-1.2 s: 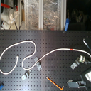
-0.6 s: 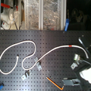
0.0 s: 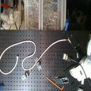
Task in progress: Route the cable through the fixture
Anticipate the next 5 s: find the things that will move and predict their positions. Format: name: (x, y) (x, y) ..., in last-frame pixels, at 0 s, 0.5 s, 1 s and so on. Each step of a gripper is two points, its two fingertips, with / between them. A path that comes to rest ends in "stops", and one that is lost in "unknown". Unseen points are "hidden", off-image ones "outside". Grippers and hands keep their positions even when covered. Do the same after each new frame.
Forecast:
robot's right gripper: (76, 34)/(77, 34) (72, 34)/(73, 33) (71, 34)/(72, 33) (71, 35)/(72, 35) (73, 33)/(73, 33) (73, 33)/(74, 33) (74, 34)/(74, 34) (74, 35)/(75, 35) (72, 34)/(73, 34) (69, 36)/(70, 35) (71, 36)/(72, 35)

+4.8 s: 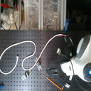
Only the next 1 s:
robot's right gripper: (69, 36)/(70, 36) (73, 35)/(74, 35) (72, 33)/(73, 33)

